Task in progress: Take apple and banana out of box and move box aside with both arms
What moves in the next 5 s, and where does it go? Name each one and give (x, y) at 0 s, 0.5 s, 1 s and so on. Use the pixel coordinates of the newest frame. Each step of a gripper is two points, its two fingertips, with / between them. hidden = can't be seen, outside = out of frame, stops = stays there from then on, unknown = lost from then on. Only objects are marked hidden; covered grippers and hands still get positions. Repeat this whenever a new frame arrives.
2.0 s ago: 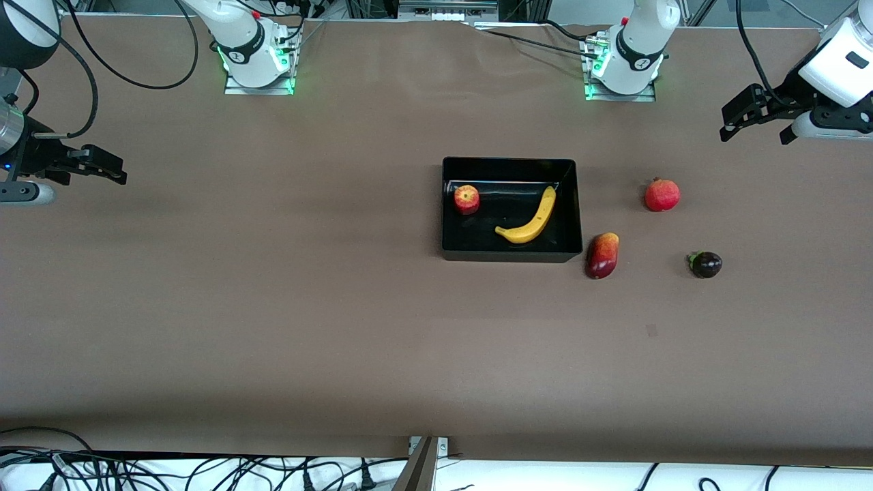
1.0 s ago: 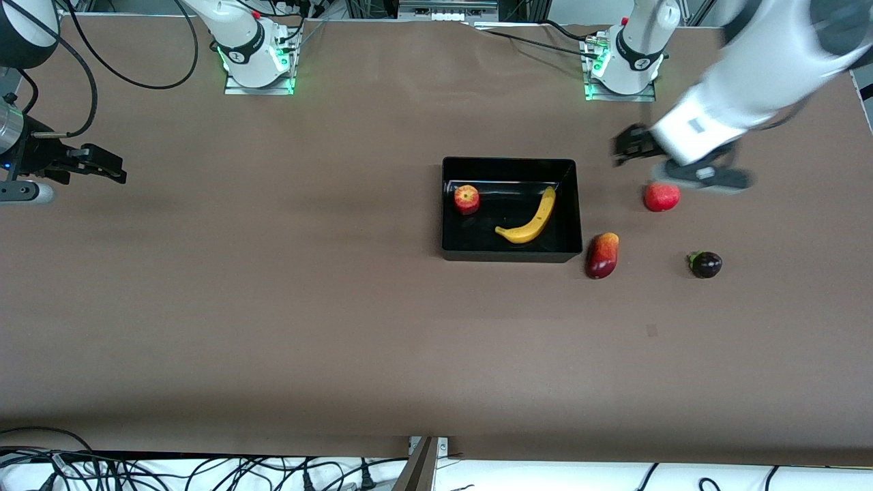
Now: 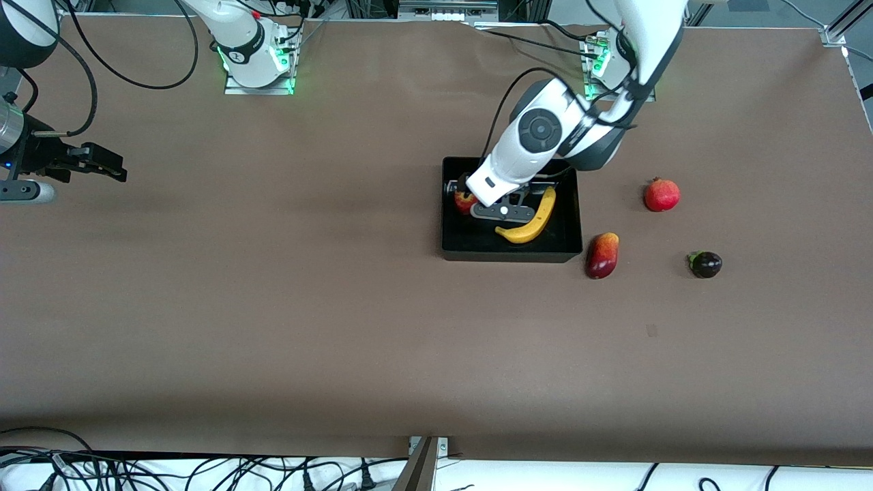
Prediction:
small red-yellow apple: (467, 199) hidden hidden hidden (577, 215) (631, 223) (642, 227) stops
robot's left gripper: (467, 193)/(503, 197) (452, 195)/(485, 199) (458, 203)/(481, 205) (471, 207)/(495, 210) (564, 209)/(591, 217) (633, 225)/(657, 234) (626, 228)/(649, 237) (626, 220)/(661, 233) (531, 183)/(568, 197) (515, 197)/(547, 213) (513, 204)/(544, 219)

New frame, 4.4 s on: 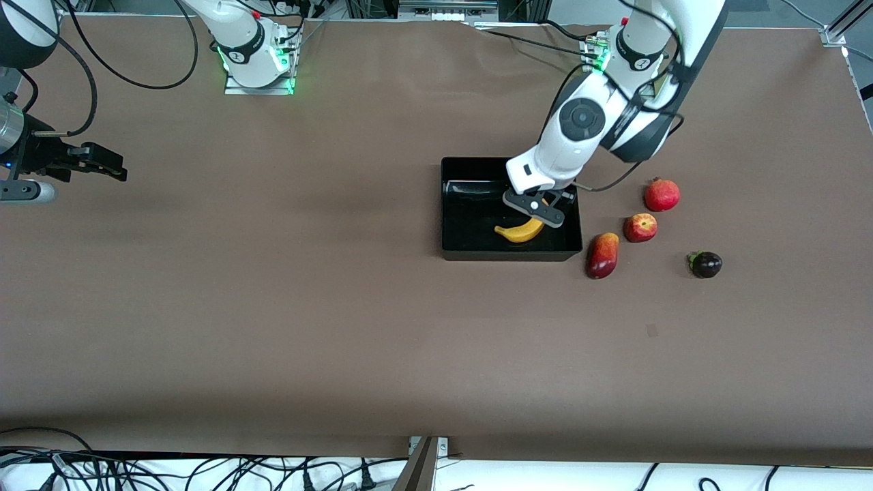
yellow banana: (531, 220) (531, 220) (528, 220) (525, 218) (535, 213) (571, 213) (635, 249) (649, 282) (644, 292) stops
black rectangular box: (510, 209) (510, 209) (510, 209) (510, 209) (510, 209) (510, 209) (510, 209) (510, 209) (510, 209) (485, 219) (369, 244)
robot's left gripper: (515, 194)/(549, 210) (512, 203)/(543, 218) (514, 207)/(544, 223) (517, 212)/(534, 221) (533, 213)/(544, 219) (570, 202)/(583, 209) (655, 249)/(665, 258) (646, 288)/(656, 298) (670, 278)/(702, 304) (741, 142)/(798, 159) (753, 105)/(814, 113)
robot's right gripper: (71, 177)/(122, 176) (59, 176)/(110, 178) (61, 178)/(111, 179) (68, 181)/(118, 181) (87, 180)/(137, 178) (161, 186)/(209, 180) (304, 223)/(345, 224) (406, 215)/(444, 216) (435, 211)/(456, 211) (430, 221)/(432, 221) (291, 246)/(292, 246)

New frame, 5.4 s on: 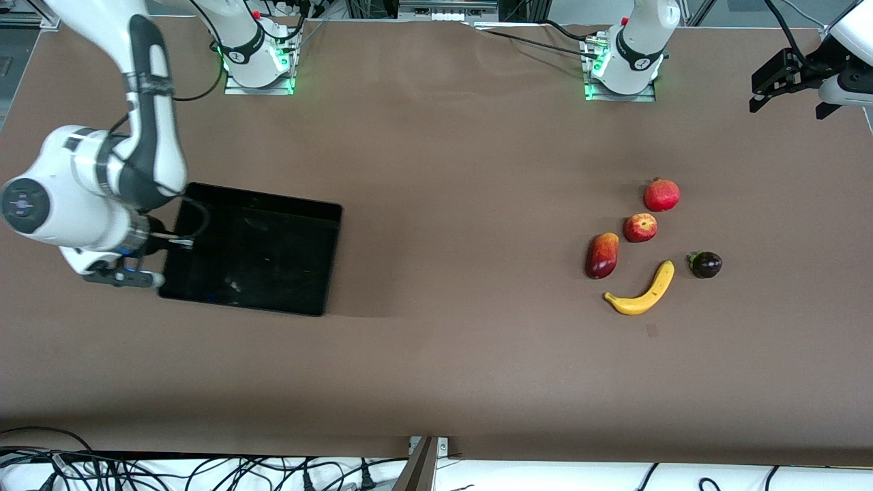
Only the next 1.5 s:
black rectangular box: (251, 248) (241, 238) (248, 230) (248, 230)
robot's right gripper: (186, 246)/(187, 246) (179, 230)/(183, 230) (142, 232)/(174, 229) (74, 205)/(123, 201)

